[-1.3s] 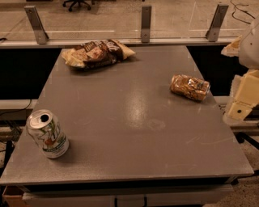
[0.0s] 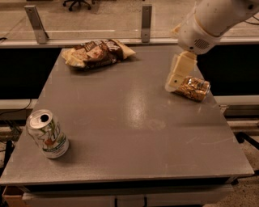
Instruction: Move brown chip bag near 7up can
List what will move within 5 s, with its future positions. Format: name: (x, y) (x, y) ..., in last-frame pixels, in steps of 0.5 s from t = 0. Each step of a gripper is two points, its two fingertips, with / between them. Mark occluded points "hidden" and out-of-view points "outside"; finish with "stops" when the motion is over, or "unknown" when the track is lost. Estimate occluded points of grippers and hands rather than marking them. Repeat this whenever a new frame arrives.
brown chip bag: (97, 54) (97, 54) (97, 54) (97, 54) (97, 54) (97, 54) (97, 54) (96, 53) (92, 52) (95, 51) (94, 56)
robot gripper: (169, 89)/(172, 32) (157, 83)/(163, 29) (145, 77)/(154, 26) (129, 71)/(140, 25) (114, 67)/(128, 26) (102, 66)/(117, 31) (94, 68)/(106, 41) (95, 63)/(102, 46) (96, 56)/(100, 46) (99, 52)/(102, 43) (99, 57)/(101, 47)

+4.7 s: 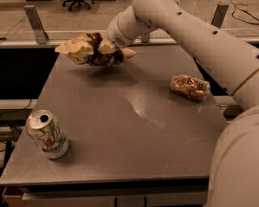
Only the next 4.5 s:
brown chip bag: (96, 50) (94, 60) (93, 69) (92, 76) (92, 83) (89, 87) (88, 91) (88, 96) stops
robot gripper: (100, 51)/(102, 41) (98, 60)/(101, 50) (98, 70)/(100, 58) (99, 77)/(101, 64) (100, 84)/(101, 71) (98, 88)/(100, 74) (98, 92)/(98, 77) (99, 103)/(98, 68) (106, 111)/(108, 50) (130, 89)/(136, 29)

